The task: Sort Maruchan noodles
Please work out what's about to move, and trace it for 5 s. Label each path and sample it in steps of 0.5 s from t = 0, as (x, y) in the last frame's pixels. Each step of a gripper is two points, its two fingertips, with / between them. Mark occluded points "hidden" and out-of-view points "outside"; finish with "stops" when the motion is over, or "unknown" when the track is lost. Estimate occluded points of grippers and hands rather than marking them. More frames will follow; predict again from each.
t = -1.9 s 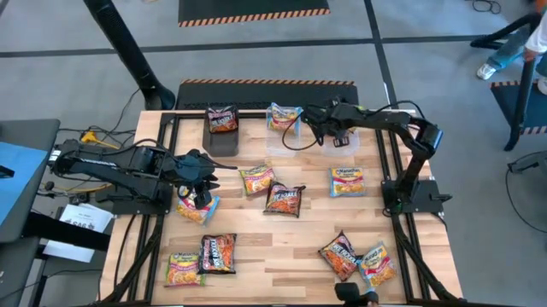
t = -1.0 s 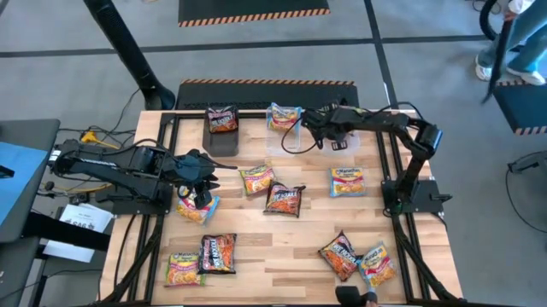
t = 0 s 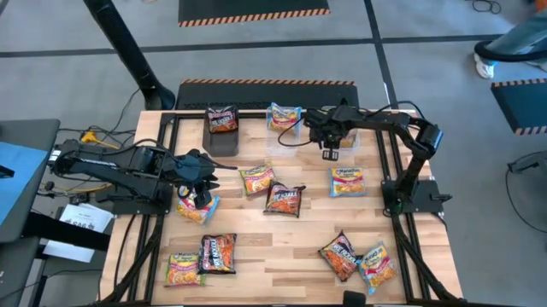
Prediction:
black spicy noodle packet: (218, 254) (218, 254) (218, 254) (218, 254) (218, 254) (218, 254) (218, 254) (219, 257) (219, 259) (223, 255) (228, 246)
robot's left gripper: (218, 180)/(220, 185) (216, 180)/(217, 185) (213, 182)/(214, 187) (211, 186)/(214, 193) (213, 210)/(217, 215) (217, 235)/(222, 241) (219, 250)/(224, 256) (215, 255)/(220, 261) (214, 252)/(218, 256) (220, 254)/(220, 254) (229, 235)/(229, 235)
robot's right gripper: (331, 144)/(332, 138) (328, 136)/(330, 130) (323, 141)/(325, 135) (319, 148)/(322, 141) (318, 154)/(321, 145) (317, 159)/(319, 150) stops

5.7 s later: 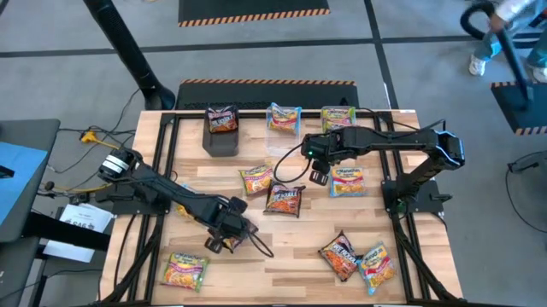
robot's left gripper: (229, 228)/(229, 228) (236, 228)/(236, 228) (229, 230)/(229, 235) (213, 242)/(215, 247) (215, 232)/(217, 240) (213, 234)/(216, 242) (231, 227)/(233, 235) (236, 223)/(235, 231) (236, 223)/(235, 232) (234, 226)/(233, 234) (232, 226)/(232, 229)
robot's right gripper: (315, 165)/(318, 157) (315, 166)/(318, 157) (315, 166)/(318, 157) (315, 166)/(318, 157) (314, 168)/(317, 160) (316, 176)/(319, 167) (321, 176)/(324, 167) stops

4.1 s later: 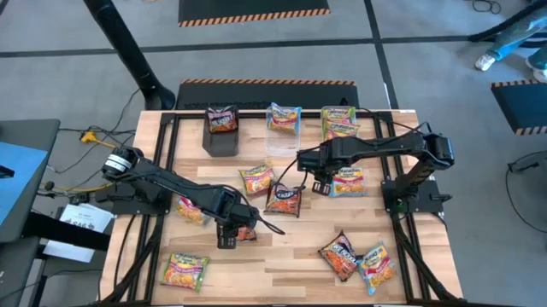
black spicy noodle packet: (238, 226) (238, 226) (238, 225) (240, 225) (246, 219) (248, 199) (249, 186) (249, 188) (249, 200) (248, 213) (248, 213)
robot's left gripper: (236, 223)/(235, 231) (234, 226)/(233, 234) (232, 227)/(232, 228) (237, 229)/(237, 229) (241, 224)/(241, 224) (243, 200)/(243, 200) (244, 184)/(244, 184) (244, 186)/(244, 186) (244, 188)/(244, 188) (235, 185)/(235, 185) (217, 166)/(217, 166)
robot's right gripper: (322, 176)/(324, 167) (322, 176)/(325, 167) (322, 176)/(325, 167) (318, 180)/(321, 171) (305, 194)/(306, 186) (287, 195)/(287, 187) (276, 182)/(276, 174) (274, 180)/(274, 175) (273, 194)/(273, 189) (270, 190)/(270, 181) (254, 176)/(253, 165)

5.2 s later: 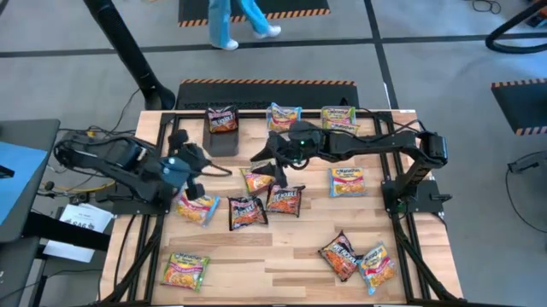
black spicy noodle packet: (248, 213) (248, 213) (248, 213) (248, 213) (247, 213) (244, 213) (243, 212) (241, 208) (239, 200) (230, 196) (225, 195)
robot's left gripper: (212, 162)/(212, 162) (207, 159)/(207, 159) (206, 159)/(206, 159) (203, 160)/(203, 160) (203, 160)/(203, 160) (203, 160)/(203, 160) (203, 160)/(203, 160) (200, 163)/(200, 165) (196, 156)/(200, 166) (205, 159)/(209, 168) (209, 165)/(209, 175)
robot's right gripper: (251, 173)/(250, 161) (243, 157)/(241, 142) (237, 174)/(236, 161) (241, 200)/(238, 187) (246, 208)/(244, 196) (253, 213)/(250, 201) (252, 207)/(252, 207) (244, 203)/(244, 203) (243, 193)/(243, 193) (234, 188)/(234, 187) (233, 186)/(233, 186)

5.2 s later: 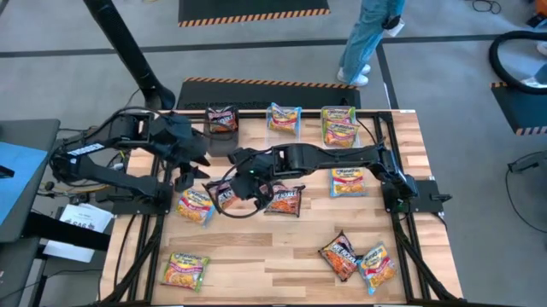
black spicy noodle packet: (224, 194) (226, 194) (229, 197) (230, 199) (230, 198) (220, 195) (203, 193) stops
robot's left gripper: (210, 166)/(209, 177) (215, 178)/(214, 188) (220, 183)/(219, 193) (220, 186)/(219, 190) (220, 186)/(220, 186) (217, 178)/(217, 178) (214, 168)/(214, 168) (206, 167)/(207, 172) (200, 166)/(203, 176) (193, 185)/(195, 194) (189, 191)/(190, 201)
robot's right gripper: (232, 186)/(232, 186) (230, 184)/(230, 184) (229, 180)/(229, 179) (229, 181)/(229, 180) (231, 177)/(230, 175) (237, 170)/(234, 161) (253, 164)/(252, 155) (254, 163)/(253, 155) (262, 164)/(262, 155) stops

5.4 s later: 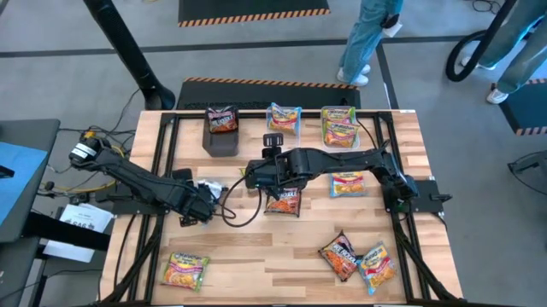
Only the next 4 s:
black spicy noodle packet: (204, 192) (209, 187) (211, 185) (224, 188) (226, 177) (227, 167) (227, 156) (220, 128) (220, 124)
robot's left gripper: (189, 191)/(191, 201) (194, 182)/(195, 191) (197, 187)/(197, 188) (209, 189)/(209, 189) (215, 176)/(215, 176) (218, 163)/(218, 163) (219, 151)/(219, 151) (208, 118)/(208, 118) (211, 117)/(211, 117)
robot's right gripper: (265, 161)/(265, 152) (265, 161)/(265, 152) (265, 161)/(265, 152) (267, 156)/(267, 147) (280, 131)/(281, 121) (294, 107)/(298, 98) (304, 94)/(309, 85) (309, 93)/(314, 85) (309, 93)/(314, 85)

